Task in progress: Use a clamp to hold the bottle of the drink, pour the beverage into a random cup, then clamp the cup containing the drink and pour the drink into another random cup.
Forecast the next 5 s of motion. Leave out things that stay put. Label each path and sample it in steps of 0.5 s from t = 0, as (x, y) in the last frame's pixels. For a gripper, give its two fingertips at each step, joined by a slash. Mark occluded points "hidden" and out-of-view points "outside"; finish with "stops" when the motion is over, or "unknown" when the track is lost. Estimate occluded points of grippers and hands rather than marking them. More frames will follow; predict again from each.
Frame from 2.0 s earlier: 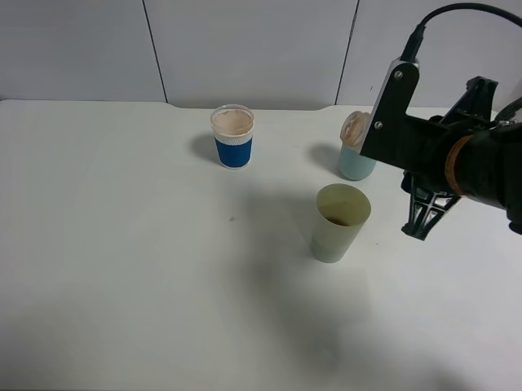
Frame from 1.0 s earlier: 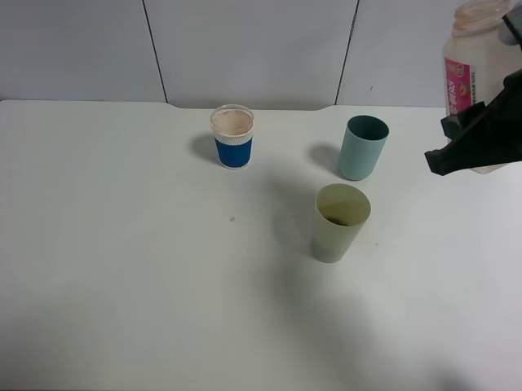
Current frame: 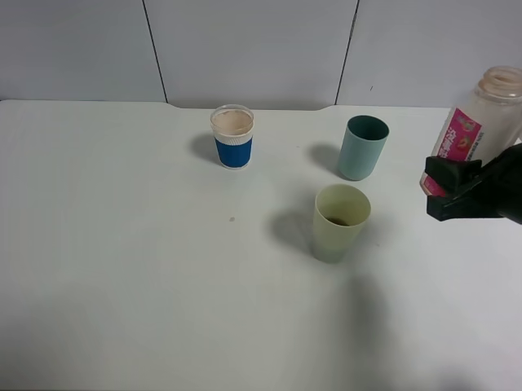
clear bottle with pink label: (473, 138) (498, 153) (472, 171) (455, 175) (440, 174) (431, 171) (419, 172) (414, 167) (417, 167) (418, 169) (418, 174)
right gripper: (429, 160)/(496, 164) (465, 164)/(520, 168) (440, 182)/(495, 187) (427, 187)/(475, 190) (417, 186)/(459, 189) (409, 185)/(449, 187) (399, 186)/(437, 187) (392, 179)/(430, 181) (393, 178)/(431, 182) (392, 183)/(430, 186) (387, 199)/(427, 202)

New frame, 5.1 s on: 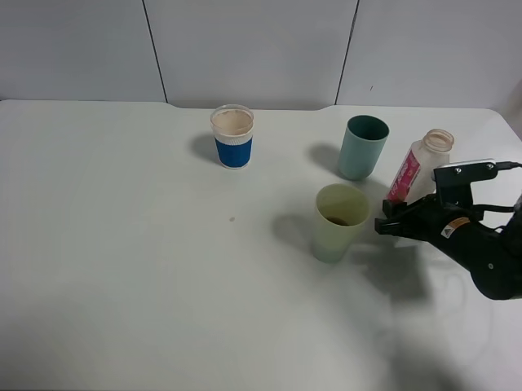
right gripper: (386, 202)/(427, 204) (391, 190)/(440, 193) (397, 178)/(454, 181) (402, 167)/(468, 170) (428, 135)/(493, 141) (475, 79)/(520, 86) outside outside outside outside outside

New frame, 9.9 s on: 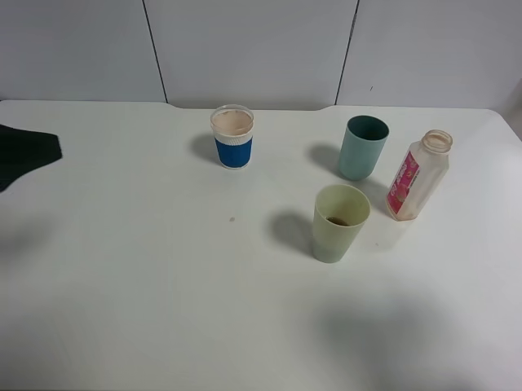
left gripper: (61, 153)/(58, 140) (166, 168)/(166, 156) (232, 184)/(233, 174) (279, 206)/(276, 194) (295, 213)/(263, 188) (309, 227)/(264, 190) (321, 243)/(270, 195) (343, 250)/(289, 196) (351, 254)/(299, 201) (358, 255)/(308, 203) (367, 246)/(317, 197)

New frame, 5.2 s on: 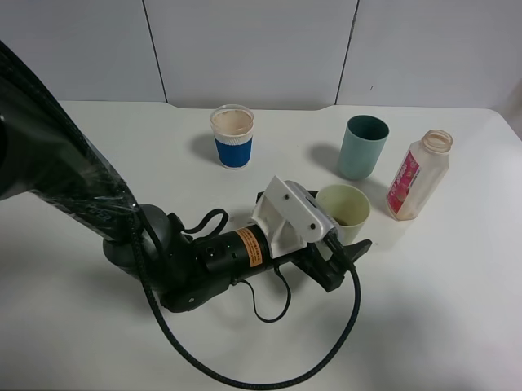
pale yellow-green cup: (338, 222) (338, 222) (338, 222) (338, 222) (338, 222) (342, 222) (348, 208) (333, 174) (274, 146) (279, 159) (296, 131)
left gripper: (370, 243)/(320, 195) (373, 242)/(322, 194) (376, 242)/(324, 194) (380, 244)/(327, 196) (381, 246)/(329, 198) (379, 244)/(332, 201) (376, 226)/(336, 193) (361, 195)/(321, 162) (301, 166)/(263, 136) (302, 180)/(266, 149) (313, 156)/(281, 123)

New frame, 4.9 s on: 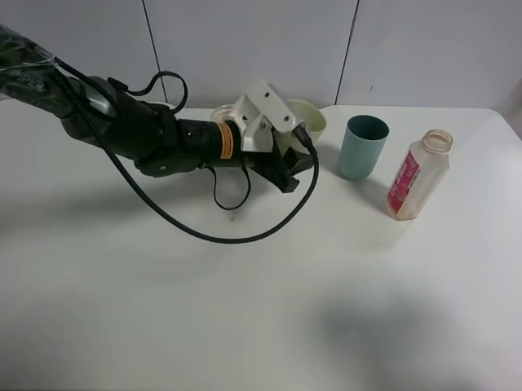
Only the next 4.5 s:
pale yellow-green cup: (297, 133) (292, 121) (288, 109) (292, 103) (309, 101) (323, 100) stops
left gripper: (314, 158)/(282, 125) (309, 145)/(277, 112) (303, 132)/(272, 100) (305, 126)/(276, 93) (321, 124)/(294, 91) (335, 121)/(309, 88) (336, 122)/(313, 88) (334, 123)/(315, 86) (331, 126)/(317, 86) (325, 124)/(317, 82)

